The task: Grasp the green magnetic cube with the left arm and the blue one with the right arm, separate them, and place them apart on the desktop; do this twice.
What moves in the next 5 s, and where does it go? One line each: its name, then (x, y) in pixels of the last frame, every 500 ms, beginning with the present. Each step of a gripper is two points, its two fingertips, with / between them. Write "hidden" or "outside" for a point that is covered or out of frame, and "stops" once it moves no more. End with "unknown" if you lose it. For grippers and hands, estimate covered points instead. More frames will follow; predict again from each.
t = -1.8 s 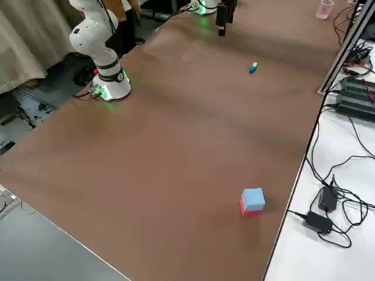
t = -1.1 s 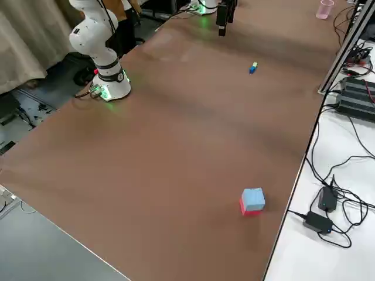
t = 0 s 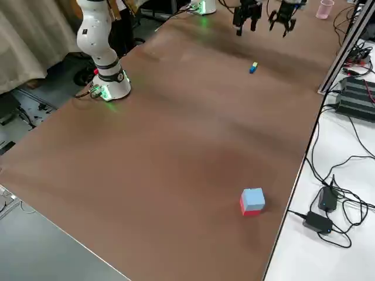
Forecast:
left gripper: (239, 35)/(253, 30) (234, 47)/(250, 44) (238, 54)/(255, 53) (241, 61)/(259, 61) (243, 63)/(259, 64) (244, 65)/(259, 67) (246, 67)/(258, 69) (248, 67)/(256, 70) stops
right gripper: (270, 30)/(284, 37) (259, 50)/(274, 55) (255, 54)/(269, 59) (251, 59)/(263, 64) (251, 60)/(262, 65) (251, 61)/(261, 65) (251, 62)/(260, 66) (252, 63)/(258, 66) (252, 63)/(258, 66) (255, 61)/(261, 64) (270, 52)/(275, 54)

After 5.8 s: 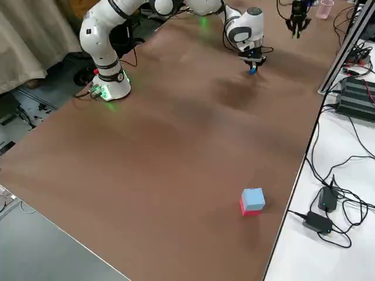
small green cube: (295, 36) (300, 53) (304, 70) stops
right gripper: (293, 36)/(298, 37) (295, 46)/(304, 44) (296, 55)/(311, 50) (280, 43)/(296, 43) (266, 43)/(282, 46) (255, 52)/(269, 55) (249, 62)/(262, 65) (249, 64)/(262, 66) (250, 65)/(261, 68) stops

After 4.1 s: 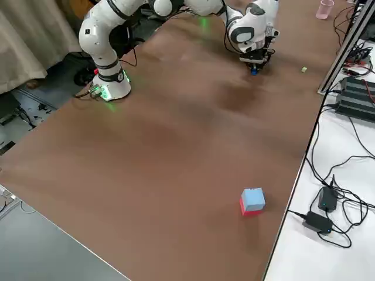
small green cube: (254, 67) hidden hidden hidden hidden hidden hidden hidden (204, 33) stops
left gripper: (251, 71)/(257, 72) (251, 71)/(257, 72) (251, 71)/(257, 72) (251, 71)/(257, 72) (251, 72)/(258, 73) (250, 74)/(260, 75) (249, 74)/(261, 75) (249, 74)/(261, 75) (248, 74)/(260, 76) (246, 77)/(258, 78) (246, 78)/(259, 79)
right gripper: (250, 66)/(261, 68) (251, 66)/(259, 68) (252, 66)/(258, 67) (255, 64)/(261, 65) outside outside outside outside (236, 24)/(250, 28) (256, 40)/(269, 44) (253, 52)/(266, 55)

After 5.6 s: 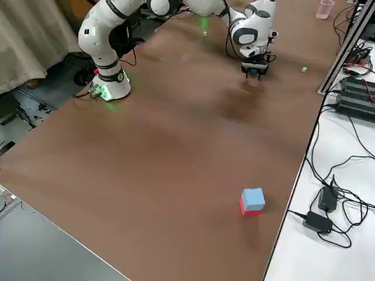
small blue cube: (254, 73) (254, 73) (254, 73) (254, 72) (253, 72) (254, 72) (257, 71) (257, 70) (256, 71) (247, 70) (232, 68)
left gripper: (247, 78)/(259, 80) (246, 78)/(259, 79) (246, 77)/(259, 78) (246, 76)/(258, 78) (246, 75)/(258, 77) (246, 74)/(258, 75) (248, 69)/(260, 70) (250, 69)/(260, 71) (253, 70)/(259, 72) (245, 69)/(250, 70) (230, 67)/(235, 67)

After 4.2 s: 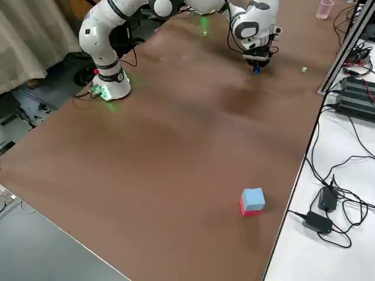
small blue cube: (257, 70) (257, 68) (257, 66) (253, 66) (243, 69) (233, 71) (227, 73) (227, 73) (227, 73) hidden hidden
small blue cube: (256, 72) (241, 69) (226, 67) (212, 66) (201, 67) (190, 68) (183, 69) stops
left gripper: (254, 71)/(259, 72) (239, 69)/(244, 69) (224, 66)/(229, 66) (212, 64)/(218, 63) (206, 63)/(214, 59) (200, 62)/(210, 55) (201, 63)/(212, 55) (213, 69)/(222, 62) (224, 76)/(232, 69) (236, 75)/(242, 70) (247, 75)/(252, 71)
right gripper: (254, 68)/(260, 70) (254, 67)/(260, 68) (254, 65)/(260, 67) (254, 62)/(260, 63) (252, 55)/(261, 58) (250, 49)/(262, 53) (248, 45)/(263, 50) outside outside outside outside

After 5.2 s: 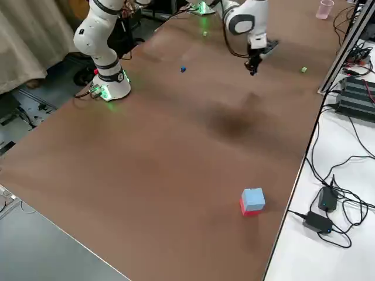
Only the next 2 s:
left gripper: (252, 75)/(255, 71) (266, 91)/(269, 87) (272, 92)/(276, 85) (276, 89)/(281, 80) (269, 53)/(275, 43)

